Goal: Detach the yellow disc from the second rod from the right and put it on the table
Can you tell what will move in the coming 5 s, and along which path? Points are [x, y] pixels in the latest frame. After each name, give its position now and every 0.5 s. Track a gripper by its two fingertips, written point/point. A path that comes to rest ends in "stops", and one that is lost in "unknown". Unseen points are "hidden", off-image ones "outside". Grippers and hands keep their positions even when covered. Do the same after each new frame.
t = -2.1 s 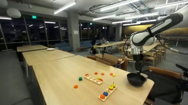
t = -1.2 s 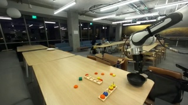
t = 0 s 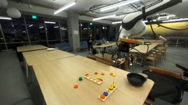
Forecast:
gripper: [128, 69]/[116, 67] [116, 72]/[104, 68] [109, 78]/[100, 74] [111, 80]/[102, 77] [111, 84]/[103, 80] [112, 86]/[104, 82] [113, 88]/[105, 84] [114, 89]/[107, 85] [114, 89]/[107, 85] [114, 89]/[108, 84] [114, 87]/[107, 82]

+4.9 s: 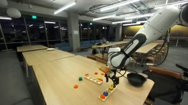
yellow disc: [111, 87] [111, 87] [111, 87] [111, 87] [111, 87] [111, 87] [111, 87] [112, 87] [111, 83] [110, 79] [108, 74]
gripper: [114, 87]/[108, 82] [113, 86]/[105, 81] [114, 88]/[106, 83] [114, 88]/[107, 83] [115, 89]/[107, 85] [113, 90]/[108, 86] [112, 89]/[109, 87] [113, 89]/[109, 87] [114, 88]/[111, 86] [115, 84]/[112, 82] [110, 76]/[106, 75]

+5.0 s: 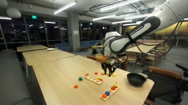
yellow disc: [108, 74] [101, 72] [95, 75] [92, 81] [88, 87] [86, 92] [85, 94] [84, 95] stops
gripper: [110, 76]/[106, 75] [102, 73]/[99, 71] [97, 77]/[93, 75] [92, 82]/[88, 81] [89, 88]/[85, 86] [88, 94]/[84, 92] [86, 96]/[83, 94] [88, 97]/[81, 94] [94, 89]/[85, 87] [112, 76]/[101, 77] [128, 66]/[119, 69]

